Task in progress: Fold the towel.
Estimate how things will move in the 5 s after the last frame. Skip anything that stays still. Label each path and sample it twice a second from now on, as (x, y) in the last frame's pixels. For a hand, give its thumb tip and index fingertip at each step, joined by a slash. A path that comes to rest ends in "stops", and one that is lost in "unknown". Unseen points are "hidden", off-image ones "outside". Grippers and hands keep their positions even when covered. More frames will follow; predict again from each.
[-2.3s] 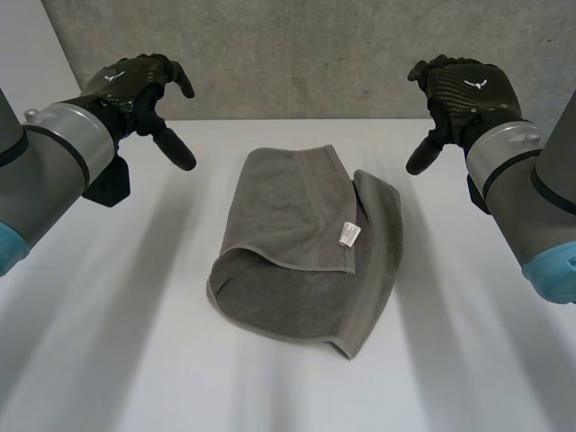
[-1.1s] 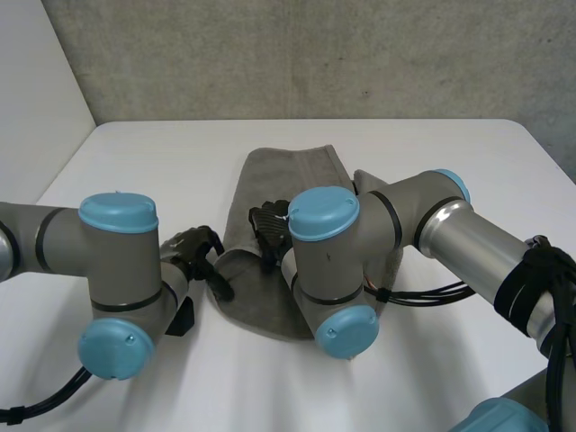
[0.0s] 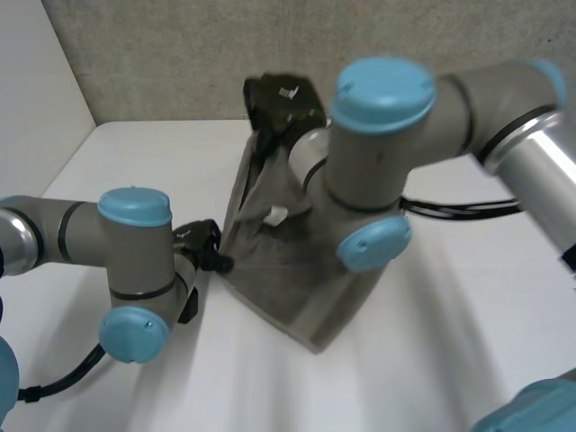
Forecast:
gray towel: (301, 236) (292, 184) (274, 155) (255, 200) (259, 218) (262, 230) (260, 236) (257, 236) (250, 221) (239, 197) (238, 184)
left robot hand: (229, 265)/(218, 249) (215, 174)/(208, 154) (175, 101)/(170, 85) (151, 182)/(156, 168) (159, 240)/(162, 210) (144, 252)/(148, 231) (131, 253)/(136, 238) (128, 251)/(132, 236) (114, 203)/(119, 187) (91, 123)/(98, 107) (85, 101)/(93, 84)
right robot hand: (258, 155)/(255, 129) outside (357, 91)/(343, 72) (369, 168)/(347, 154) (400, 205)/(379, 189) (410, 251)/(392, 215) (425, 298)/(410, 249) (422, 312)/(409, 261) (430, 242)/(414, 200) (457, 129)/(432, 101) (465, 84)/(436, 64)

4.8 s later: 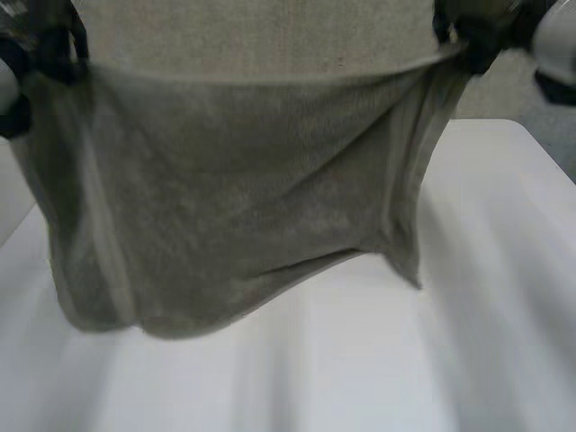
gray towel: (233, 183) (245, 186) (258, 189) (267, 202) (274, 217) (276, 217) (276, 216) (276, 215) (276, 214) (287, 200) (315, 168)
left robot hand: (77, 76)/(85, 58) (97, 139)/(105, 123) (116, 203)/(126, 188) (129, 242)/(141, 225) (137, 263)/(151, 239) (149, 275)/(157, 237) (145, 264)/(154, 233) (141, 252)/(150, 230) (139, 247)/(147, 229) (127, 225)/(135, 207) (101, 172)/(111, 153)
right robot hand: (472, 61)/(444, 41) (453, 119)/(424, 98) (433, 177)/(404, 155) (439, 226)/(415, 204) (456, 262)/(440, 241) (449, 276)/(433, 247) (449, 279)/(434, 248) (448, 281)/(434, 250) (447, 285)/(432, 250) (468, 242)/(452, 207) (522, 126)/(508, 100)

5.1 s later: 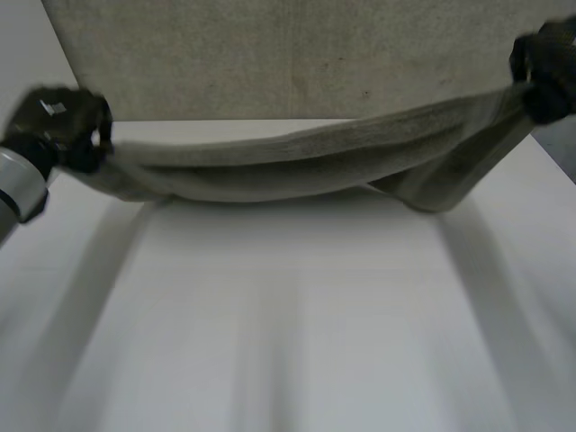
gray towel: (320, 161) (319, 175) (314, 184) (309, 192) (304, 200) (300, 210) (296, 219) (297, 221) (297, 222) (303, 222) (330, 228)
left robot hand: (95, 161)/(106, 142) (109, 100)/(117, 86) (107, 125)/(115, 112) (104, 151)/(112, 138) (109, 173)/(117, 157) (140, 183)/(149, 147) (160, 184)/(169, 130) (151, 189)/(161, 128) (163, 228)/(174, 171) (166, 235)/(178, 178) (167, 238)/(180, 180)
right robot hand: (533, 103)/(519, 79) (504, 67)/(482, 38) (513, 104)/(490, 77) (523, 141)/(498, 116) (520, 171)/(496, 147) (469, 173)/(451, 146) (435, 173)/(418, 135) (460, 201)/(434, 145) (466, 255)/(445, 214) (477, 248)/(459, 216) (465, 199)/(447, 169)

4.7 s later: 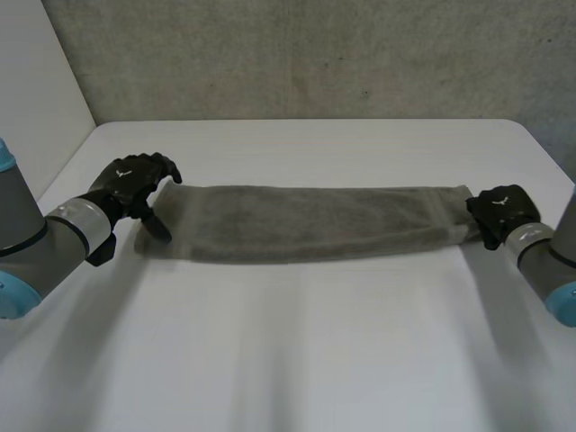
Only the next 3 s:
gray towel: (309, 222) (344, 231) (281, 234) (281, 233) (308, 245) (338, 261) (308, 261)
left robot hand: (167, 239)/(179, 181) (167, 238)/(180, 179) (173, 244)/(185, 185) (184, 254)/(199, 196) (189, 251)/(205, 191) (193, 238)/(209, 175) (211, 220)/(219, 157)
right robot hand: (490, 245)/(472, 212) (449, 169)/(429, 139) (256, 226)/(234, 198) (339, 254)/(321, 225) (408, 267)/(388, 237) (432, 269)/(406, 238) (313, 271)/(287, 234)

